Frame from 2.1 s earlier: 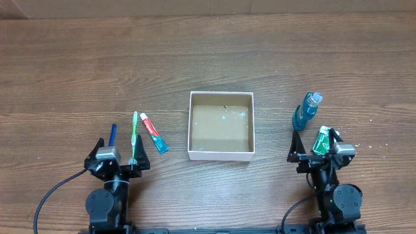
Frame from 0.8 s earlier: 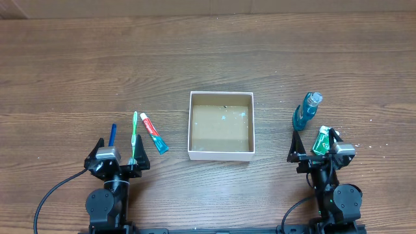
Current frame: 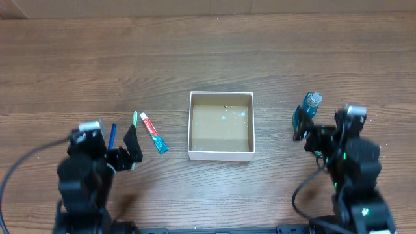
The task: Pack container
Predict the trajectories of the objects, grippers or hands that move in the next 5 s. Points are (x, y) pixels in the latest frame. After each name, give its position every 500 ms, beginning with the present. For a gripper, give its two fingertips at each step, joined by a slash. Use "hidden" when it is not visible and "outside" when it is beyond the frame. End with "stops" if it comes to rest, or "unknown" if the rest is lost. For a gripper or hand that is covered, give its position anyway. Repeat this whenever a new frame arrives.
blue mouthwash bottle: (306, 111) (306, 111) (306, 111) (306, 111) (288, 111) (224, 106) (208, 110) (206, 112) stops
robot's right gripper: (301, 109)/(336, 112) (301, 86)/(335, 94) (292, 100)/(323, 107) (303, 103)/(316, 106) (304, 98)/(315, 100) (223, 103)/(236, 102) (206, 104)/(217, 104) (198, 107)/(219, 106) (216, 63)/(255, 65) (332, 98)/(362, 121) (316, 131)/(342, 149)

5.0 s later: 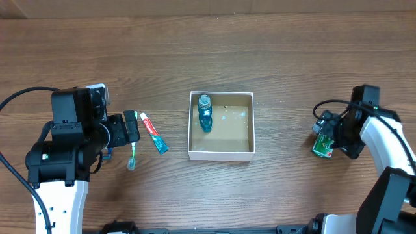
green soap packet: (326, 142) (326, 143) (306, 139) (273, 131) (239, 123) (233, 122) stops
robot's left gripper: (99, 128)/(135, 121) (99, 128)/(135, 121) (99, 128)/(135, 121) (99, 127)/(135, 120) (99, 127)/(135, 120) (99, 124)/(135, 117) (129, 136)/(161, 123) (144, 147)/(171, 133) (146, 143)/(169, 130) (153, 140)/(160, 136) (144, 116)/(145, 116)
robot's right gripper: (317, 130)/(342, 148) (314, 137)/(338, 151) (321, 134)/(333, 142) (239, 104)/(255, 103) (224, 116)/(242, 115) (244, 81)/(281, 83) (304, 110)/(338, 124) (300, 115)/(333, 128) (300, 117)/(332, 130) (300, 117)/(332, 130) (304, 115)/(337, 129)

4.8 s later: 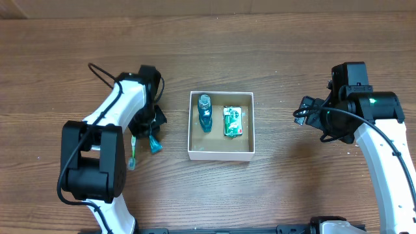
Colgate toothpaste tube: (150, 132) hidden (222, 138) (220, 144) stops
green toothbrush: (133, 141) (133, 141) (133, 141) (133, 141) (133, 141) (133, 140) (134, 131) (192, 129) (222, 134) stops
robot's left gripper: (149, 137)/(150, 136) (185, 103)/(186, 104) (216, 130)/(222, 136) (162, 104)/(190, 114) (114, 144)/(141, 133) (129, 147)/(144, 141) (135, 145)/(136, 144) (208, 116)/(210, 117) (216, 134)/(220, 137) (147, 100)/(184, 112) (83, 138)/(113, 123)
robot's right gripper: (300, 117)/(333, 130) (317, 112)/(347, 131) stops

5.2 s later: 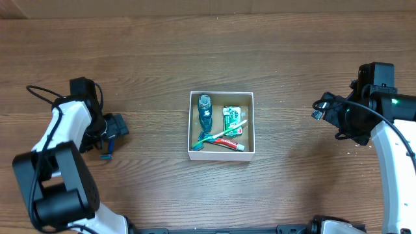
blue razor: (110, 142) (112, 143) (137, 145) (202, 145) (221, 146) stops
robot's left gripper: (94, 147)/(122, 134) (112, 143)/(116, 141) (122, 122)/(124, 121) (218, 128)/(219, 129) (209, 131)/(219, 142) (125, 85)/(163, 86) (98, 85)/(134, 75) (93, 140)/(133, 136) (103, 167)/(139, 160) stops
robot's right gripper: (316, 113)/(347, 130) (316, 113)/(347, 130) (316, 113)/(347, 130) (316, 112)/(346, 129) (316, 112)/(346, 129) (281, 98)/(314, 104) (271, 80)/(304, 84) (294, 116)/(329, 121) (296, 133)/(330, 138) (299, 137)/(335, 133) (290, 135)/(324, 130)

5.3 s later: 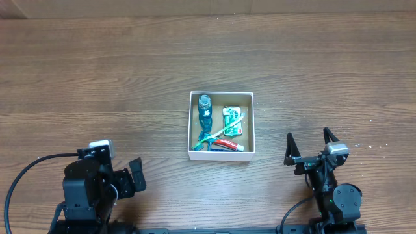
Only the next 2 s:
robot's left gripper: (103, 167)/(140, 161) (105, 155)/(140, 151) (109, 137)/(145, 139) stops

